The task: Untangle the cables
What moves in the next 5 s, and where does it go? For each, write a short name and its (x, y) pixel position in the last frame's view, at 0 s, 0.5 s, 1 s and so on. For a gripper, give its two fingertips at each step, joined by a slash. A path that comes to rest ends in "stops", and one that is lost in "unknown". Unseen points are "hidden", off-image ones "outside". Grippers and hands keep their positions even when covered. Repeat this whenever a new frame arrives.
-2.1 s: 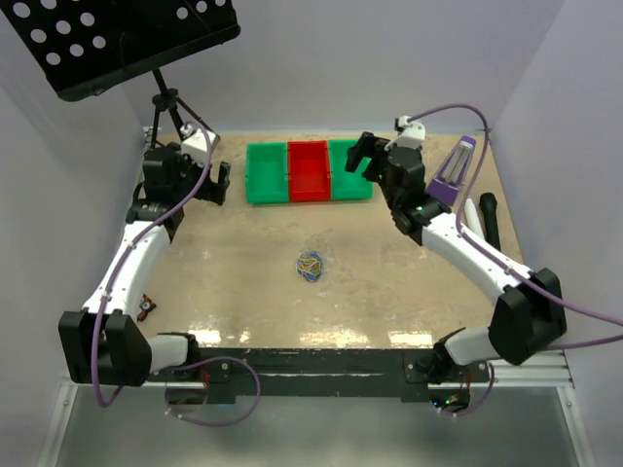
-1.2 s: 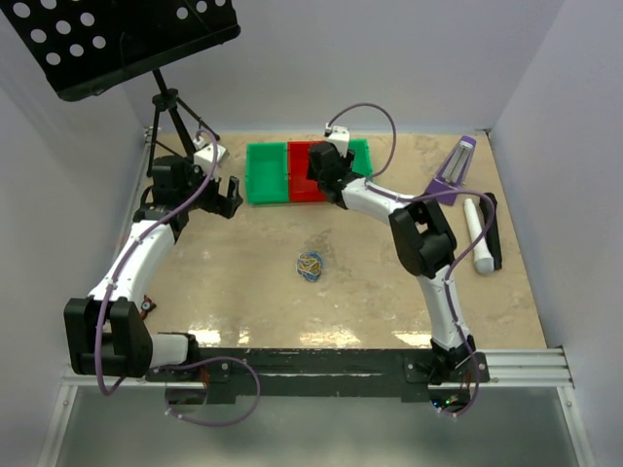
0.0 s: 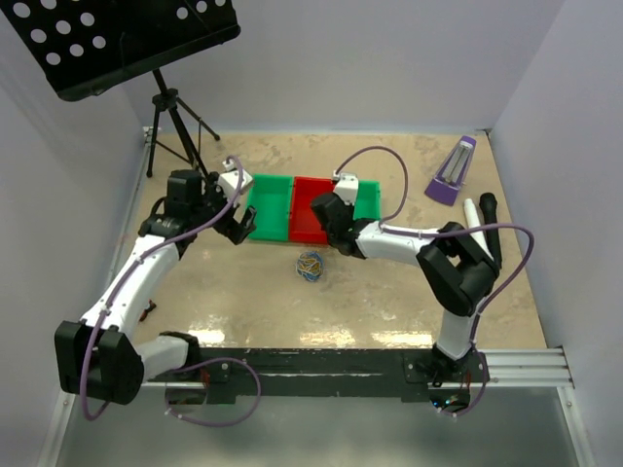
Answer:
blue and yellow cable bundle: (310, 266) (310, 266) (308, 267) (303, 272) (298, 300) (292, 306) (285, 305) (281, 303) (285, 292) (290, 281) hidden
white cable: (310, 266) (310, 266) hidden (303, 272) (298, 300) (291, 306) (284, 305) (280, 301) (284, 289) (289, 278) hidden
white cable: (310, 266) (310, 266) hidden (303, 272) (298, 300) (292, 306) (285, 305) (281, 303) (285, 292) (290, 281) hidden
robot's left gripper: (231, 204)/(254, 227) (243, 229)/(262, 255) (243, 238)/(258, 269) (251, 252)/(254, 290) (265, 274)/(259, 311) (277, 266)/(273, 297) (283, 278)/(276, 306) (283, 283)/(283, 283) (286, 272)/(286, 272) (288, 267)/(288, 267) (293, 256)/(293, 256)
robot's right gripper: (332, 215)/(338, 215) (326, 213)/(348, 215) (297, 261)/(316, 259) (301, 265)/(302, 265) (295, 288)/(295, 288) (288, 290)/(288, 290) (278, 285)/(278, 285) (270, 287)/(283, 278) (289, 300)/(310, 285) (273, 278)/(299, 262) (268, 276)/(279, 269)

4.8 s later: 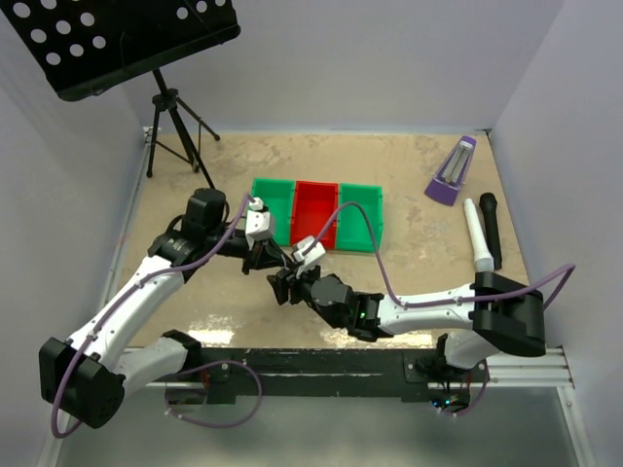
blue and yellow cable bundle: hidden (283, 305) (297, 328) (302, 334) (304, 332) stops
white cable: hidden (285, 259) (284, 231) (260, 188) (254, 176) (256, 174) (265, 165) (263, 172) (266, 165) (268, 182) (269, 205)
white cable: hidden (283, 305) (299, 331) (303, 337) (305, 334) stops
robot's left gripper: (291, 263)/(291, 263) (295, 234)/(295, 234) (286, 187)/(286, 187) (247, 129)/(247, 129) (177, 73)/(177, 73) (237, 112)/(237, 112) (243, 114)/(243, 114) (252, 110)/(252, 110) (256, 107)/(256, 107) (269, 141)/(269, 141) (254, 165)/(254, 165)
robot's right gripper: (268, 276)/(285, 265) (274, 292)/(283, 285) (286, 317)/(297, 311) (290, 318)/(303, 314) (292, 314)/(306, 310) (297, 272)/(313, 270) (305, 269)/(322, 268) (313, 271)/(329, 271) (315, 272)/(331, 272) (318, 275)/(334, 275) (319, 275)/(335, 276)

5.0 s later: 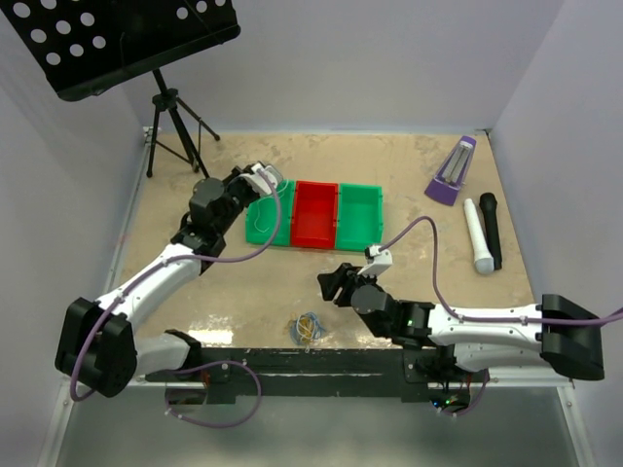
robot's left gripper: (254, 166)/(254, 166) (269, 182)/(269, 182) (269, 197)/(269, 197) (278, 195)/(281, 201) (274, 191)/(280, 205) (273, 188)/(276, 207) (285, 292)/(274, 310) (295, 316)/(283, 326) (300, 322)/(291, 329) (303, 324)/(300, 327) (306, 315)/(306, 315)

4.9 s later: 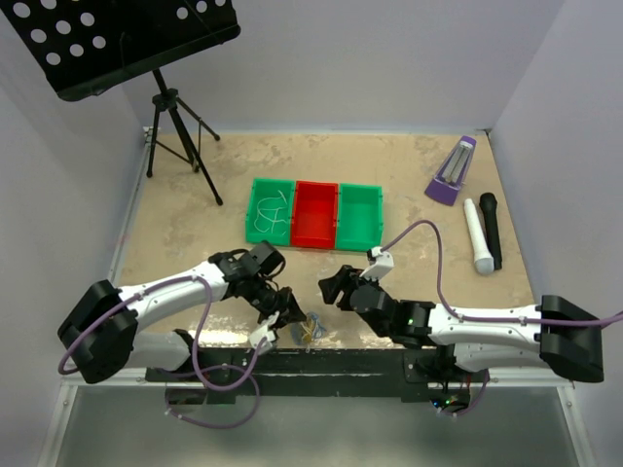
blue and yellow cable bundle: (308, 330) (326, 300) (312, 299) (322, 282) hidden hidden (314, 275) (309, 267) (302, 256) (303, 276) (306, 296)
white cable: (308, 330) (326, 298) (315, 291) (322, 279) hidden (326, 258) (315, 233) (307, 223) (302, 220) (308, 238) (311, 247)
robot's left gripper: (304, 321)/(304, 321) (319, 277)/(319, 277) (319, 263)/(319, 263) (317, 260)/(317, 260) (317, 265)/(317, 265) (326, 235)/(326, 235) (313, 167)/(313, 167) (243, 68)/(243, 68) (284, 130)/(284, 130) (308, 176)/(308, 176) (308, 180)/(308, 180)
robot's right gripper: (320, 282)/(339, 283) (326, 275)/(346, 276) (328, 277)/(348, 277) (321, 292)/(341, 289) (303, 276)/(325, 271) (305, 283)/(316, 280) (302, 288)/(313, 286) (303, 297)/(315, 296) (307, 279)/(330, 271) (296, 262)/(318, 252) (290, 261)/(296, 258)

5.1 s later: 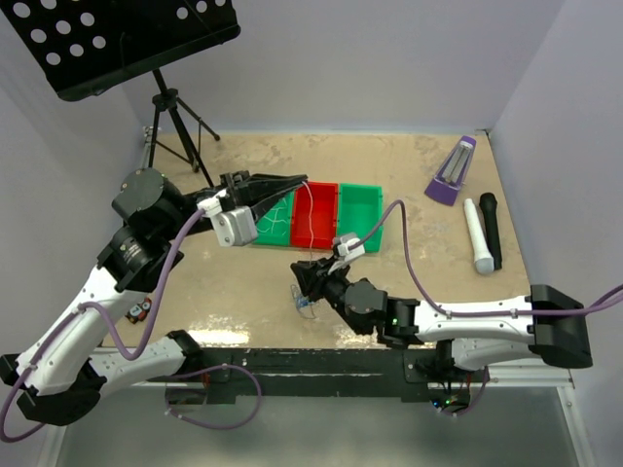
blue and yellow cable bundle: (306, 299) (273, 304) (296, 295) (298, 276) (263, 282) (271, 284) (283, 292) (289, 280) (299, 276) stops
white cable: (311, 247) (306, 236) (298, 204) (241, 164) (270, 215) (275, 219) (281, 223) (281, 219) (286, 219) stops
robot's left gripper: (306, 178)/(306, 178) (304, 151)/(304, 151) (288, 78)/(288, 78) (158, 2)/(158, 2) (270, 107)/(270, 107) (267, 126)/(267, 126) (273, 132)/(273, 132) (276, 135)/(276, 135) stops
robot's right gripper: (292, 264)/(296, 262) (289, 276)/(294, 274) (285, 288)/(296, 286) (300, 306)/(312, 303) (307, 286)/(325, 282) (300, 289)/(318, 281) (282, 280)/(293, 275) (284, 289)/(300, 282) (291, 292)/(305, 286) (292, 284)/(296, 283) (291, 286)/(300, 282)

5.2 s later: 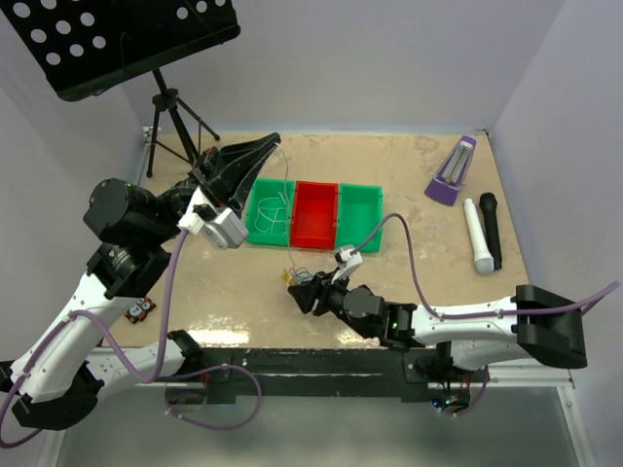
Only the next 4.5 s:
blue and yellow cable bundle: (297, 278) (298, 275) (298, 277) (292, 277) (283, 278) (290, 259) (279, 267) (278, 297) (266, 311) (266, 311)
white cable: (288, 220) (288, 219) (287, 219) (279, 213) (263, 198) (259, 167) (253, 181) (253, 226) (265, 240) (267, 239)
robot's left gripper: (278, 136)/(278, 136) (278, 136)/(278, 136) (278, 136)/(278, 136) (262, 110)/(262, 110) (217, 60)/(217, 60) outside outside (262, 133)/(262, 133) (284, 153)/(284, 153) (284, 150)/(284, 150)
robot's right gripper: (289, 288)/(300, 283) (287, 292)/(296, 288) (291, 288)/(291, 288) (296, 296)/(296, 296) (301, 306)/(301, 306) (306, 308)/(306, 308) (306, 305)/(306, 305) (312, 292)/(334, 293) (296, 281)/(318, 271) (239, 269)/(254, 257)

